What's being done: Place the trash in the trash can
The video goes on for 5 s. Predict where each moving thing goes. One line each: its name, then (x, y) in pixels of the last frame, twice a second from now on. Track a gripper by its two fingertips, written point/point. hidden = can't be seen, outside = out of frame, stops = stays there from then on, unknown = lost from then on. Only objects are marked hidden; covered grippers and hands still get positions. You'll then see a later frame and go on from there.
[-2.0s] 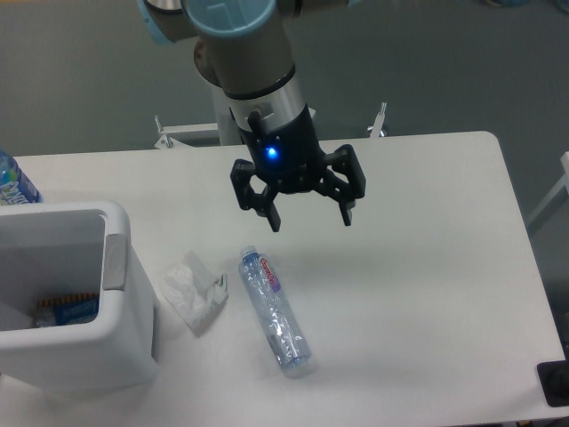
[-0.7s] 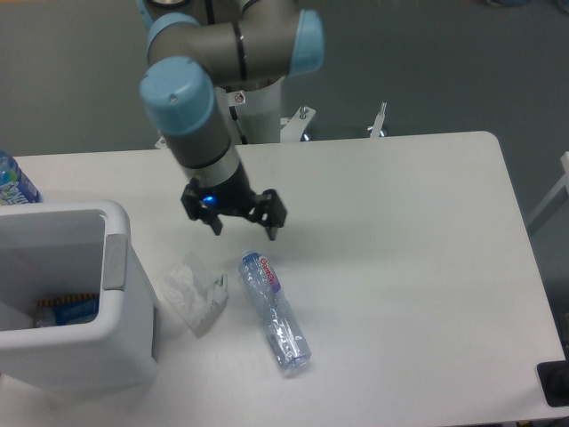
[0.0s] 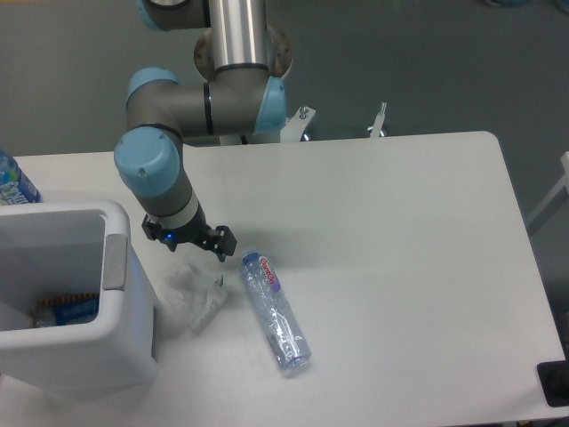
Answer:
crumpled white plastic wrapper: (194, 293) (194, 293) (195, 294) (193, 288) (210, 280) (229, 272) (169, 261) (75, 253) (34, 253) (44, 275) (63, 303)
gripper: (223, 256)/(178, 246) (222, 261)/(177, 252) (212, 265)/(192, 261) (206, 261)/(206, 261) (218, 244)/(218, 244) (251, 228)/(251, 228) (209, 216)/(209, 216) (112, 214)/(112, 214) (68, 215)/(53, 210) (95, 220)/(21, 188) (170, 239)/(93, 218)

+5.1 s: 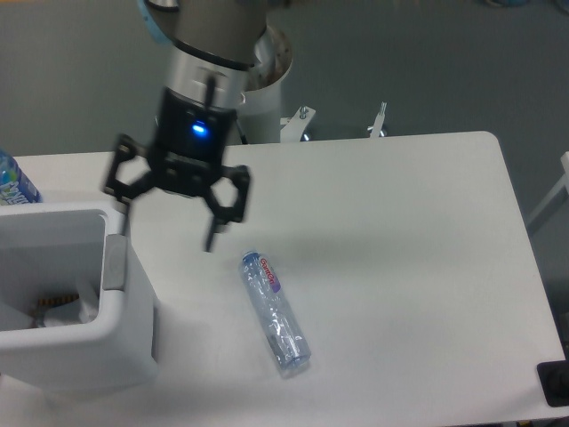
gripper: (199, 247)/(124, 231) (319, 278)/(255, 285) (338, 315)/(283, 326) (327, 332)/(276, 343) (315, 337)/(266, 347) (313, 344)/(264, 354) (314, 346)/(266, 356) (310, 349)/(274, 358) (306, 348)/(275, 355) (304, 347)/(277, 353) (311, 344)/(286, 350)

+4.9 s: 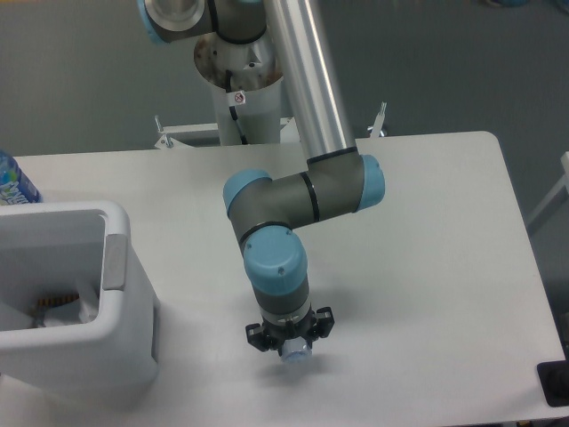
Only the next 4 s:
clear plastic water bottle: (279, 304) (299, 307) (344, 318) (290, 292) (199, 275) (86, 265) (42, 274) (53, 279) (73, 283)
gripper: (307, 344)/(283, 350) (329, 346)/(301, 352) (386, 348)/(352, 359) (338, 321)/(297, 327) (222, 298)/(174, 300) (85, 285)/(34, 280) (14, 301)/outside (36, 309)/outside (152, 302)/(65, 308)

